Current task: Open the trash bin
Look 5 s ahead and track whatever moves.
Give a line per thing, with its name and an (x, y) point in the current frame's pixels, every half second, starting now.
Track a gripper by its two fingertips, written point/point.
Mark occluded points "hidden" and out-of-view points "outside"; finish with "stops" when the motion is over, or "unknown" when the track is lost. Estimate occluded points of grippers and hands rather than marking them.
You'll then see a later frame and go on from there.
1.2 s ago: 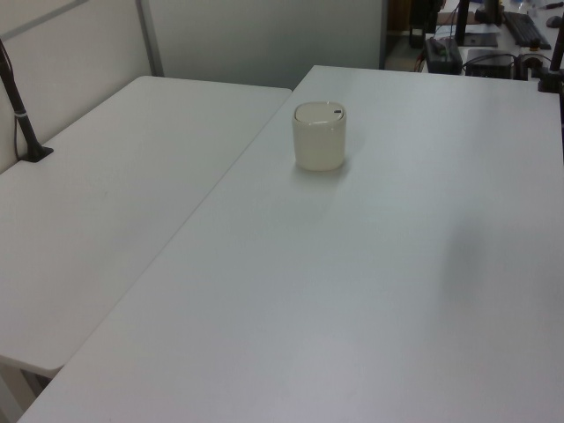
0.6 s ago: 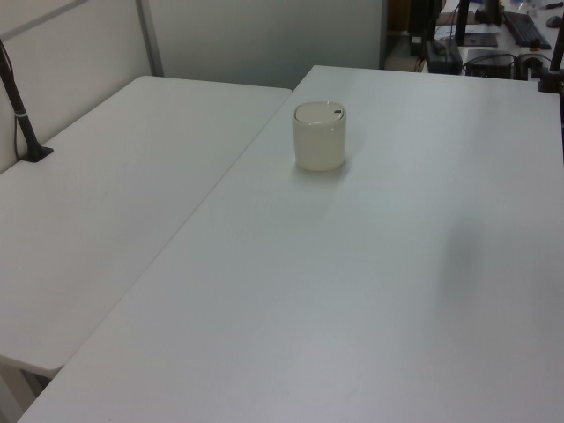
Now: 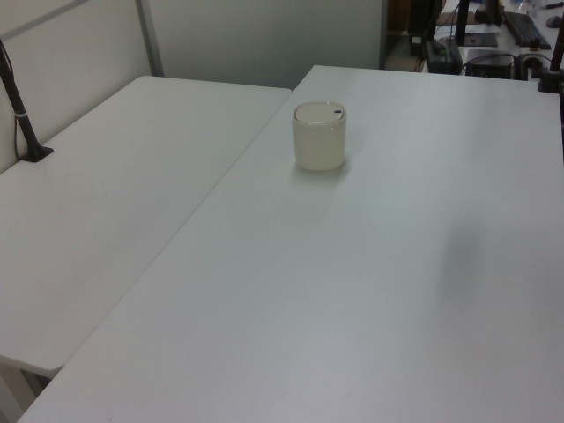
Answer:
cream trash bin lid: (319, 113) (319, 113) (319, 113) (319, 113) (319, 113) (319, 113) (319, 113) (319, 113) (319, 113) (313, 101) (306, 94)
gripper: (428, 41)/(417, 55) (428, 41)/(416, 56) (428, 42)/(416, 56) (424, 51)/(414, 65) (376, 57)/(373, 61) (343, 70)/(343, 70) (331, 80)/(331, 80) (334, 100)/(334, 100) (330, 111)/(330, 111) (329, 93)/(329, 93) (355, 45)/(353, 46)

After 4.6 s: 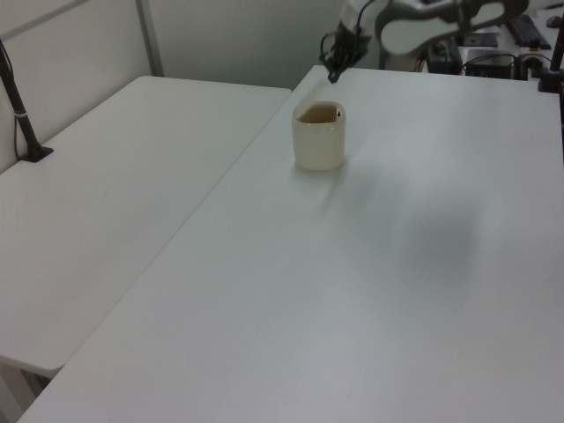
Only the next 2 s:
gripper: (332, 81)/(332, 81) (362, 41)/(360, 42) (399, 45)/(391, 48) (422, 39)/(408, 54) (422, 44)/(408, 59)

